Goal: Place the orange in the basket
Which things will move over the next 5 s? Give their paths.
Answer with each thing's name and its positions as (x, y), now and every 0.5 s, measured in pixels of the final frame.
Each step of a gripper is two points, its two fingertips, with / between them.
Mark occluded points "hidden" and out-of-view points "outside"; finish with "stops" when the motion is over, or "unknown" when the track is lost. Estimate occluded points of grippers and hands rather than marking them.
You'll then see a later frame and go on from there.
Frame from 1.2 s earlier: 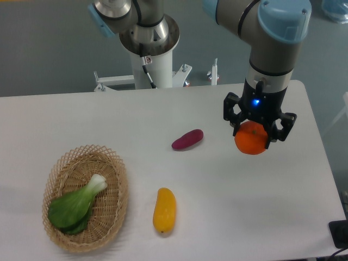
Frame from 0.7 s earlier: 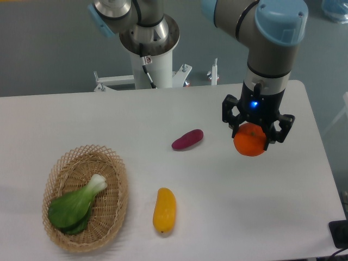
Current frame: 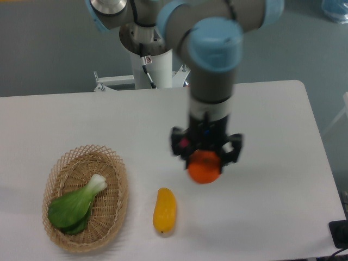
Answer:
orange: (204, 167) (138, 200) (89, 224) (88, 228) (87, 227) (87, 226) (89, 230) stops
gripper: (218, 169)/(195, 167) (137, 210)/(115, 211) (98, 225)/(77, 225) (98, 230)/(77, 229) (98, 228)/(76, 227) (100, 227)/(73, 226) (101, 227)/(69, 225) (102, 224)/(68, 223) (140, 214)/(105, 213) (200, 189)/(163, 185) (252, 165)/(214, 157)

